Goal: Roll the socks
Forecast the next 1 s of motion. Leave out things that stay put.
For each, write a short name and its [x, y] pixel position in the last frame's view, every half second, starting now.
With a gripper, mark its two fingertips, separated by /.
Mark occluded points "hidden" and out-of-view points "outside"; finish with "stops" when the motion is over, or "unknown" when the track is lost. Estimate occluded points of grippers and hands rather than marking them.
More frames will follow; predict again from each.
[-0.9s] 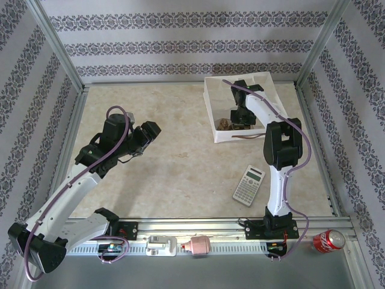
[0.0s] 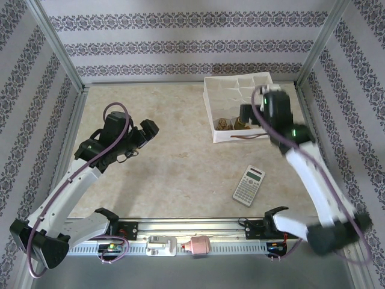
robot's left gripper: [138, 144]/[155, 130] [102, 158]/[125, 155] [107, 142]/[127, 139]
robot's right gripper: [247, 108]/[272, 108] [258, 155]/[281, 154] [248, 132]/[269, 131]

